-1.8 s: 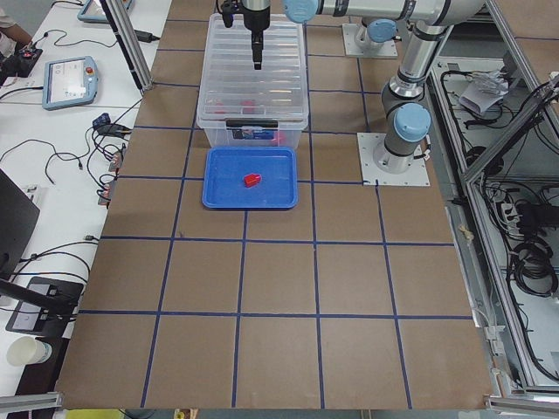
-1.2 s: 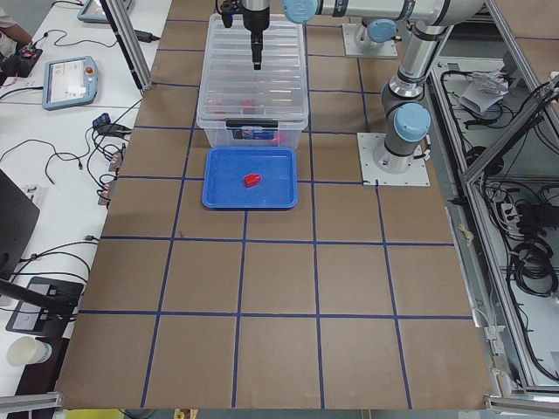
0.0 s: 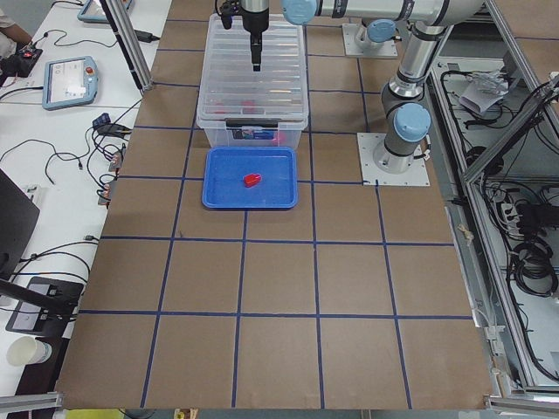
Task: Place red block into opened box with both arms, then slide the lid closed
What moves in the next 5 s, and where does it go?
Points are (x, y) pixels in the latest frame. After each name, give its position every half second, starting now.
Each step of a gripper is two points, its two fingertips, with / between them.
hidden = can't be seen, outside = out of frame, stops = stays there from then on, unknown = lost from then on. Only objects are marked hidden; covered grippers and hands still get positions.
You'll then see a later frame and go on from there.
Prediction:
red block: (252, 180) (252, 180) (252, 180) (252, 180) (252, 180) (252, 180) (252, 180) (252, 180) (243, 171) (241, 143) (243, 108)
clear ribbed plastic lid: (254, 67) (254, 67) (254, 67) (254, 66) (254, 65) (255, 58) (255, 50) (255, 40) (255, 33) stops
robot's left gripper: (257, 71)/(257, 54) (256, 77)/(257, 59) (246, 104)/(248, 85) (232, 130)/(237, 111) (227, 164)/(233, 144) (242, 179)/(243, 159) (255, 185)/(253, 166) (255, 187)/(253, 171) (248, 180)/(248, 173) (234, 135)/(234, 127) (240, 94)/(240, 87)
robot's right gripper: outside (257, 10)/outside (257, 17)/(259, 6) (256, 20)/(259, 9) (256, 19)/(259, 9) (255, 12)/(258, 2) (254, 6)/outside outside outside outside outside

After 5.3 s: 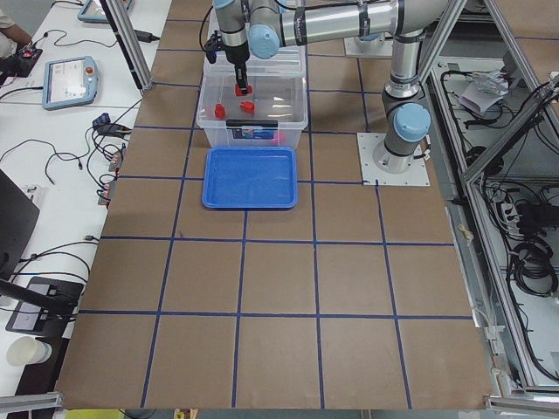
red block: (244, 90) (248, 103) (249, 111) (251, 118) hidden hidden hidden hidden hidden hidden hidden
robot's left gripper: (246, 94)/(246, 88) (249, 107)/(249, 101) (251, 118)/(251, 111) (253, 124)/(253, 118) (241, 124)/(242, 110) (241, 108)/(242, 91) (248, 78)/(249, 61) (254, 69)/(255, 51) stops

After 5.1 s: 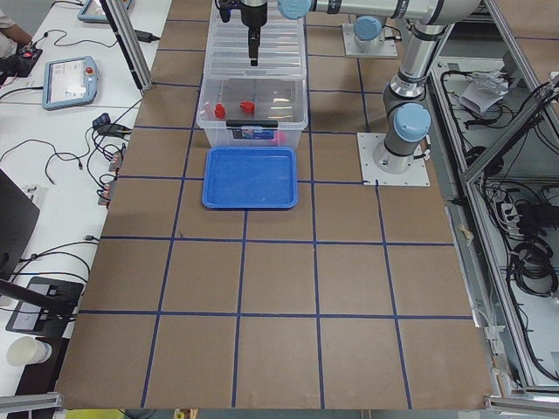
clear ribbed plastic lid: (256, 31) (255, 36) (255, 41) (255, 49) (254, 56) (254, 61) (254, 64) stops
robot's right gripper: outside outside outside (256, 3)/outside (256, 9)/outside (255, 13)/(259, 1) (255, 14)/(259, 3) (255, 15)/(259, 4) (255, 15)/(259, 4) (253, 2)/outside outside

